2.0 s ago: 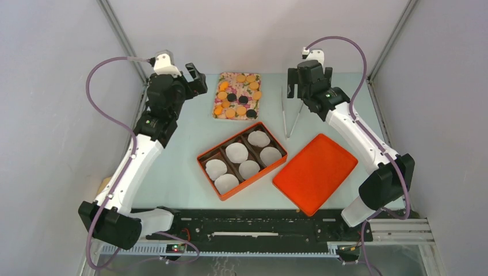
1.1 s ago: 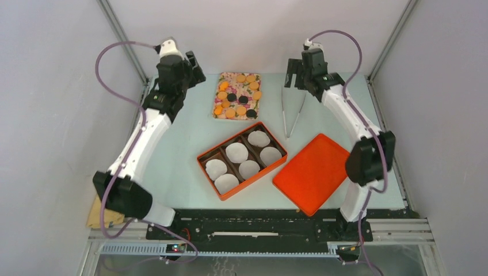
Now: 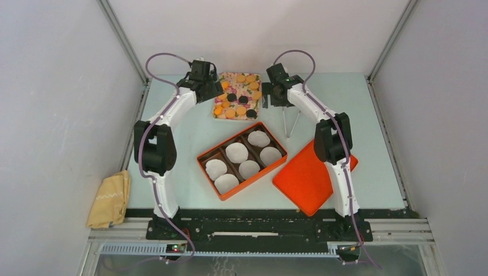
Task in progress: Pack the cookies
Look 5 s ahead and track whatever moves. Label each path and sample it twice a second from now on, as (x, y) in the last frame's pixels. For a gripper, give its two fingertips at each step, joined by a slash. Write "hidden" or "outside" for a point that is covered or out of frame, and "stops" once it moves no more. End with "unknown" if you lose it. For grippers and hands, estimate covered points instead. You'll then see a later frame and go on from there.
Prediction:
floral tray: (237, 96) (237, 96) (237, 97) (237, 99) (236, 103) stops
orange box with paper cups: (242, 161) (242, 161) (242, 161) (242, 161) (240, 162) (236, 166) (239, 173) (243, 178) (243, 178) (243, 176) (241, 173)
black cookie: (243, 99) (243, 99) (243, 100) (243, 103) (242, 107) (242, 109) hidden hidden (242, 109) stops
round golden cookie: (241, 111) (241, 111) (241, 111) (242, 114) (243, 118) (243, 120) hidden hidden (243, 120) stops
round golden cookie: (230, 114) (230, 114) (230, 114) (231, 118) (232, 121) hidden hidden hidden (233, 125) hidden (233, 125)
robot's left gripper: (208, 97)/(221, 92) (218, 98)/(229, 94) (225, 116)/(226, 116) (223, 118)/(223, 118) (226, 126)/(226, 126) (236, 131)/(236, 131) (255, 138)/(255, 138) (265, 144)/(266, 144) (228, 142)/(228, 142) (215, 160)/(215, 160) (210, 158)/(210, 158)
robot's right gripper: (269, 106)/(288, 105) (280, 111)/(299, 111) (280, 108)/(300, 108) (282, 109)/(301, 110) (285, 116)/(304, 116) (274, 142)/(294, 140) (276, 146)/(297, 144) (283, 134)/(305, 134) stops

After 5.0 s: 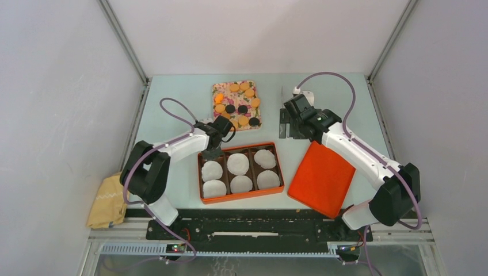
metal tongs: (291, 111) (291, 111) (291, 111) (291, 111) (291, 112) (292, 113) (287, 116) (278, 119) (272, 116) (274, 115) (264, 116)
robot's left gripper: (210, 158)/(210, 158) (211, 136)/(218, 134) (216, 130)/(223, 129) (217, 132)/(224, 131) (218, 133)/(225, 132) (219, 134)/(226, 133) (237, 87)/(243, 84) (265, 93)/(270, 91) (267, 110)/(271, 108) (244, 102)/(250, 100) (215, 115)/(222, 112)
robot's right gripper: (286, 133)/(308, 133) (285, 128)/(305, 130) (278, 117)/(297, 118) (285, 121)/(304, 123) (283, 117)/(299, 120) (288, 120)/(296, 121) (286, 120)/(294, 120) (276, 124)/(284, 123) (273, 121)/(280, 120) (274, 119)/(282, 117) (262, 120)/(270, 117)

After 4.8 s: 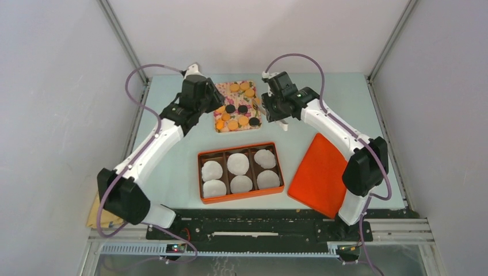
metal tongs: (271, 115) (256, 117) (253, 118) (254, 117) (253, 137) (245, 163) (235, 175) (230, 175) (228, 171) (231, 159) (253, 130)
black cookie: (242, 109) (242, 109) hidden hidden (233, 135) (222, 153) (212, 169) stops
robot's left gripper: (218, 100)/(224, 98) (215, 116)/(221, 114) (213, 116)/(220, 114) (214, 117)/(220, 114) (199, 116)/(205, 112) (188, 122)/(194, 117) (189, 125)/(195, 121) (193, 124)/(198, 119) stops
robot's right gripper: (269, 118)/(277, 116) (256, 124)/(263, 121) (251, 121)/(260, 117) (252, 122)/(260, 119) (258, 124)/(266, 120) (244, 176)/(250, 169) (236, 182)/(242, 175) (230, 177)/(235, 170) (229, 175)/(235, 168) (228, 168)/(235, 160) (253, 124)/(261, 120)

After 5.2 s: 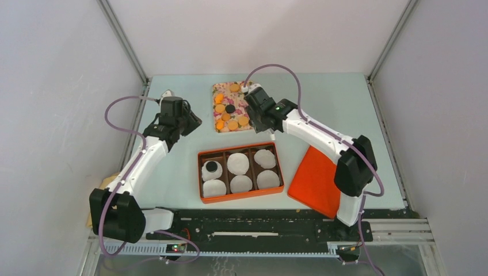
metal tongs: (260, 120) (256, 127) (253, 133) (254, 129) (254, 129) (253, 127) (245, 150) (238, 187) (235, 188) (234, 179) (247, 142)
round golden cookie: (243, 120) (243, 120) hidden hidden hidden hidden (227, 138) (214, 181) (215, 183) (215, 188) (215, 188)
robot's right gripper: (258, 126)/(267, 122) (255, 134)/(263, 129) (254, 139)/(261, 134) (253, 131)/(261, 127) (252, 133)/(260, 129) (253, 130)/(261, 125) (243, 161)/(250, 154) (238, 192)/(243, 184) (238, 195)/(243, 186) (233, 187)/(240, 177) (248, 142)/(256, 136)

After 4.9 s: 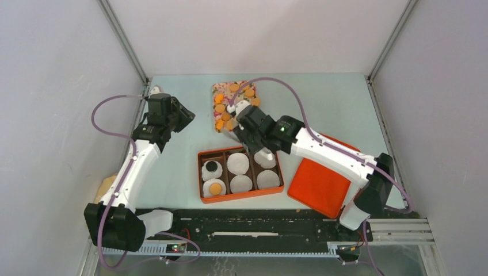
metal tongs: (247, 143) (246, 134) (245, 133) (246, 132) (249, 131) (250, 146) (251, 158) (253, 171) (257, 156) (261, 132) (262, 126)
round golden cookie: (231, 125) (231, 125) (231, 125) (232, 120) (234, 114) hidden hidden hidden hidden (239, 165) (239, 165)
robot's right gripper: (246, 147)/(254, 140) (247, 139)/(255, 133) (244, 137)/(252, 132) (244, 138)/(250, 135) (249, 132)/(255, 129) (255, 176)/(261, 171) (254, 179)/(260, 174) (253, 180)/(262, 172) (249, 160)/(258, 154) (260, 137)/(269, 133) (260, 132)/(269, 128)

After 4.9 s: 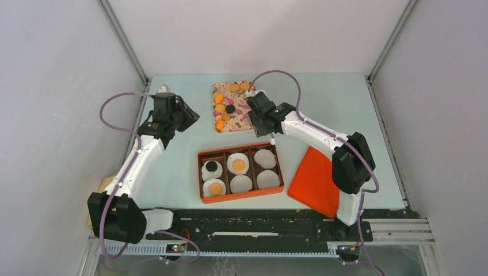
metal tongs: (262, 125) (262, 133) (263, 134) (263, 132) (262, 150) (262, 186) (262, 189) (262, 190) (262, 154) (255, 123) (248, 120)
black cookie: hidden hidden hidden hidden (245, 137) (241, 176) (243, 180) (243, 185) stops
robot's right gripper: (260, 131)/(269, 128) (260, 136)/(269, 132) (262, 138)/(271, 134) (260, 136)/(268, 133) (259, 152)/(266, 146) (263, 195)/(269, 187) (262, 196)/(268, 188) (262, 193)/(269, 185) (262, 156)/(270, 150) (254, 128)/(261, 124) (246, 123)/(253, 120)

